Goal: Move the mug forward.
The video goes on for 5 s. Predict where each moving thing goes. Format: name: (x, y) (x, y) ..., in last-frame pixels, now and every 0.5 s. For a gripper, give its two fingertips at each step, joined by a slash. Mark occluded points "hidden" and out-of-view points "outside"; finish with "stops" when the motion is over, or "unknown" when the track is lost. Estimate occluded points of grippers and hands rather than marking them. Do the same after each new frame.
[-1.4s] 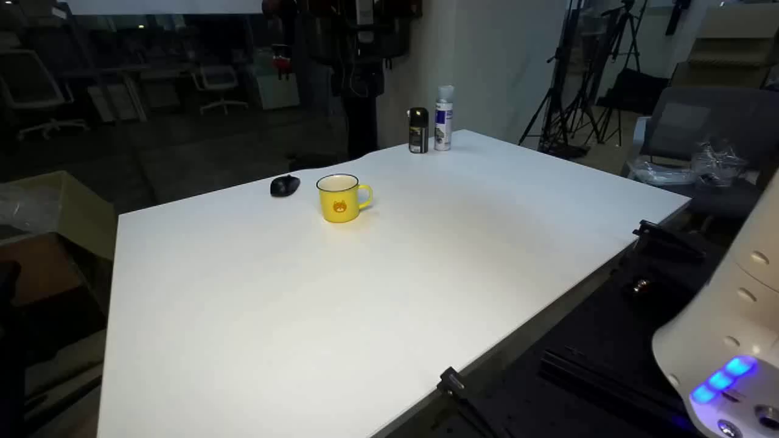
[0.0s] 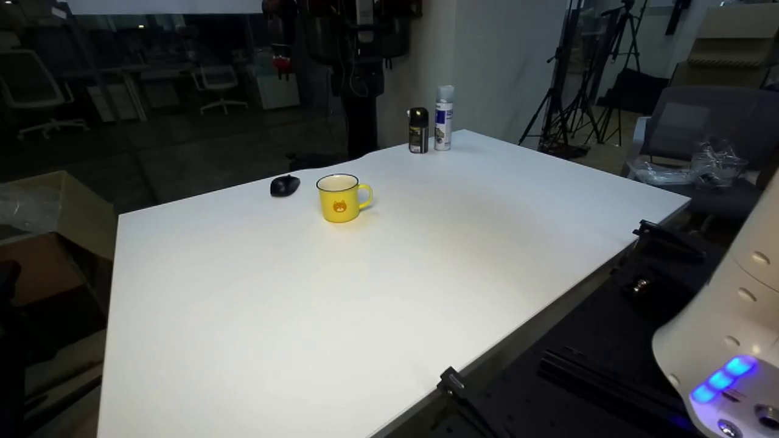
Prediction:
gripper: outside (447, 26)/(410, 34) (444, 37)/(407, 45) (419, 76)/(384, 90) (404, 93)/(368, 105) (380, 124)/(346, 133) (377, 134)/(345, 143) (372, 143)/(342, 153) (374, 160)/(345, 171) (370, 173)/(343, 183) (363, 180)/(343, 188)

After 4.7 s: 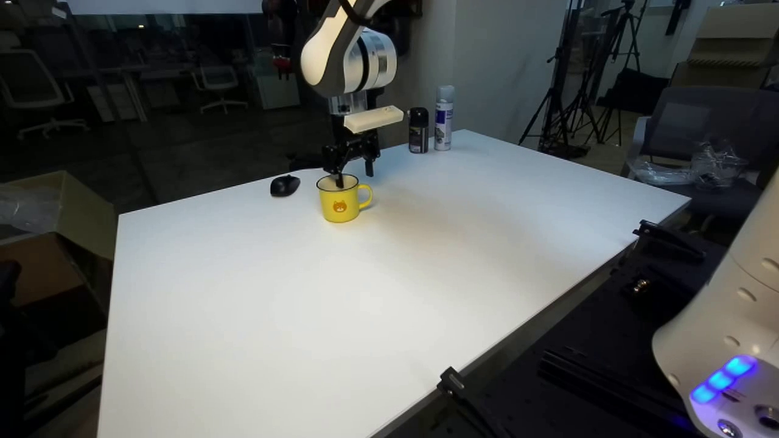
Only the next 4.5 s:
yellow mug with bear print: (341, 198) (339, 197) (336, 196) (336, 196) (341, 197) (368, 205) (389, 211) stops
gripper: (369, 175)/(342, 185) (359, 181)/(344, 187) (351, 184)/(348, 185) (350, 184)/(347, 185) (351, 184)/(348, 186) (379, 192)/(376, 193) (405, 199)/(402, 201) (408, 200)/(404, 202) (423, 208)/(406, 215) (426, 193)/(398, 204)

